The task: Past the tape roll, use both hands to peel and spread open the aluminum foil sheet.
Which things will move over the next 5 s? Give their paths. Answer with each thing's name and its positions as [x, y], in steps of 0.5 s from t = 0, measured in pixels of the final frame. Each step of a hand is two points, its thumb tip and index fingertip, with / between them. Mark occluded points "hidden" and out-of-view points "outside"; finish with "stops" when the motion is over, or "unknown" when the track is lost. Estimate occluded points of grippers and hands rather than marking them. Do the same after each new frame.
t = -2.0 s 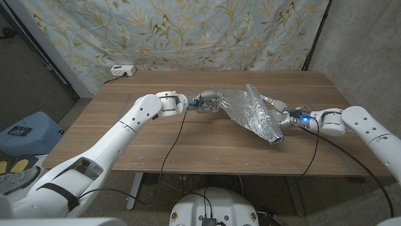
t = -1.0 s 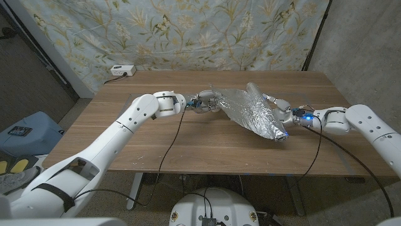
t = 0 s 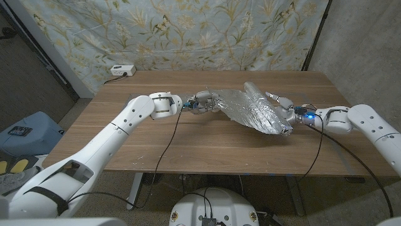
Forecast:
aluminum foil roll with sheet: [254, 109] [254, 107] [253, 106] [253, 105] [252, 104] [251, 104] stops
left hand: [217, 97]/[220, 96] [216, 96]/[219, 95] [215, 96]/[218, 94] [214, 95]/[217, 94] [212, 94]/[216, 93] [210, 94]/[214, 92] [209, 93]/[212, 92] [208, 92]/[211, 91] [207, 90]/[210, 89] stops
right hand: [266, 93]/[261, 104] [268, 91]/[263, 103] [269, 90]/[264, 101] [270, 88]/[265, 100] [271, 87]/[266, 99] [271, 86]/[267, 99] [272, 85]/[268, 98] [273, 85]/[269, 97] [274, 84]/[269, 97] stops

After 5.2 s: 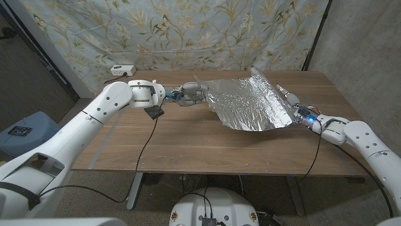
aluminum foil roll with sheet: [249, 102] [249, 101] [248, 101] [249, 100] [250, 100] [249, 101] [248, 101] [246, 101] [245, 103] stops
left hand: [205, 90]/[209, 89] [203, 90]/[207, 89] [202, 90]/[206, 89] [202, 89]/[205, 88] [201, 88]/[205, 88] [200, 88]/[204, 87] [199, 88]/[203, 87] [198, 88]/[202, 87] [196, 90]/[200, 89] [194, 92]/[197, 91] [191, 93]/[195, 92]

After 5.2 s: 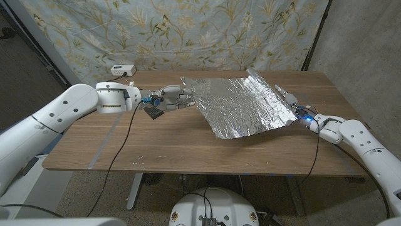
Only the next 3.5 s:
left hand: [190, 93]/[194, 92] [189, 91]/[192, 91] [188, 91]/[192, 90] [188, 91]/[192, 90] [188, 91]/[191, 90] [187, 90]/[191, 89] [188, 87]/[191, 88] [189, 84]/[192, 87]

